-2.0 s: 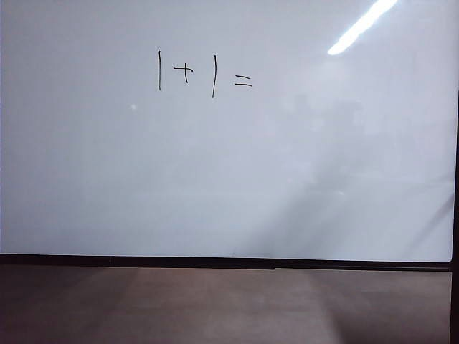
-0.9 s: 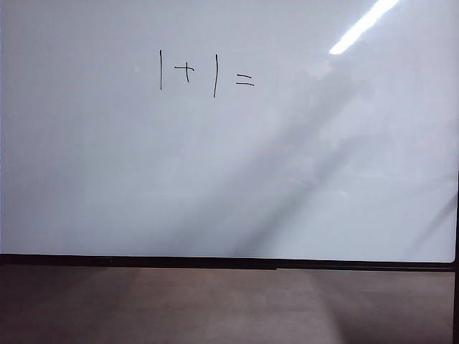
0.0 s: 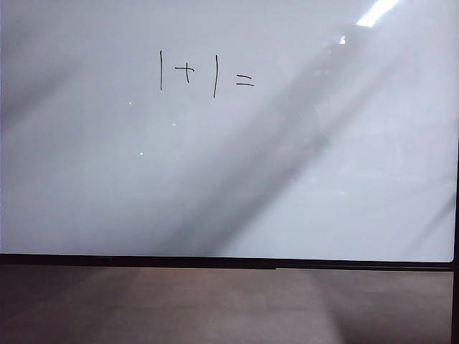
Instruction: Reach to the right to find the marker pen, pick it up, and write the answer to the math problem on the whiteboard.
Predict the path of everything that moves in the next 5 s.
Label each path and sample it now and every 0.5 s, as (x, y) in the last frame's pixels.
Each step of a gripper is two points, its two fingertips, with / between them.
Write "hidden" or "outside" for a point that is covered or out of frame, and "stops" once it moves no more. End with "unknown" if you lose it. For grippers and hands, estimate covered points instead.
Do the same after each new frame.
marker pen: hidden hidden hidden hidden hidden hidden hidden hidden hidden (307, 24) (287, 26)
robot's left gripper: outside outside (240, 42)/(240, 42) (253, 55)/(253, 55) (253, 56)/(253, 56) (252, 61)/(252, 61) (252, 61)/(252, 61) (231, 22)/(231, 22) outside outside outside
robot's right gripper: outside outside outside outside outside outside outside outside outside (333, 5)/(339, 5) (285, 19)/(290, 19)

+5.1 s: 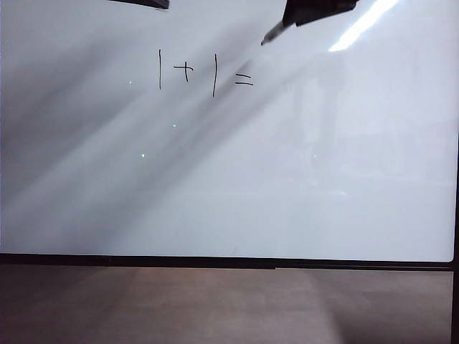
marker pen: (281, 27) (285, 38) (286, 47) (289, 47) (293, 48) (304, 47) (306, 47) (306, 51) (303, 63) (302, 68) (297, 76)
robot's left gripper: (168, 2)/(168, 2) (175, 7)/(175, 7) (174, 7)/(174, 7) (174, 7)/(174, 7) (174, 7)/(174, 7) (174, 8)/(174, 8) (175, 9)/(175, 9) (174, 17)/(174, 17) (174, 18)/(174, 18) (174, 20)/(174, 20) (174, 22)/(174, 22)
robot's right gripper: (285, 23)/(290, 23) (288, 35)/(293, 35) (289, 46)/(294, 45) (295, 46)/(300, 46) (300, 47)/(306, 47) (312, 45)/(318, 44) (313, 45)/(318, 44) (312, 52)/(317, 51) (309, 66)/(315, 65) (308, 72)/(314, 71) (306, 86)/(311, 85)

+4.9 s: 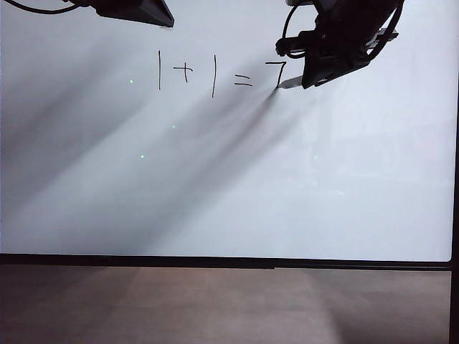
marker pen: (300, 81) (284, 52) (283, 62) (286, 65) (289, 75) (283, 70) (286, 72) (291, 73) (297, 70) (302, 71) (299, 67)
robot's right gripper: (306, 86)/(311, 86) (292, 54)/(297, 53) (285, 65)/(291, 65) (290, 68)/(295, 67) (292, 77)/(297, 76) (287, 72)/(292, 71) (292, 76)/(297, 75) (301, 74)/(306, 73) (305, 73)/(310, 73) (309, 75)/(314, 74) (302, 51)/(307, 51)

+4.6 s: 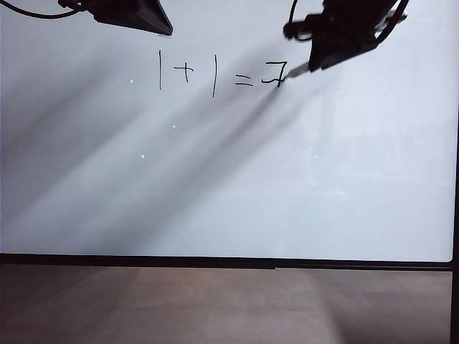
marker pen: (306, 67) (296, 67) (287, 66) (285, 68) (284, 69) (283, 76) (281, 100) (294, 101) (309, 98) (314, 74) (306, 1)
robot's left gripper: (172, 31)/(172, 31) (172, 30)/(172, 30) (172, 32)/(172, 32) (172, 32)/(172, 32) (172, 33)/(172, 33) (172, 35)/(172, 35) (171, 36)/(171, 36) (171, 37)/(171, 37) (171, 37)/(171, 37) (170, 36)/(170, 36) outside
robot's right gripper: (310, 70)/(316, 69) (298, 57)/(303, 57) (291, 66)/(297, 66) (290, 68)/(295, 68) (287, 74)/(292, 73) (287, 75)/(292, 74) (286, 100)/(291, 100) (302, 101)/(307, 100) (315, 99)/(321, 98) (316, 91)/(321, 90) outside

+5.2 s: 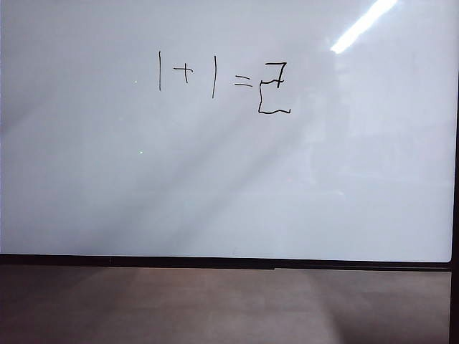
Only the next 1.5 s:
robot's left gripper: outside outside (32, 102)/(32, 102) (31, 119)/(31, 119)

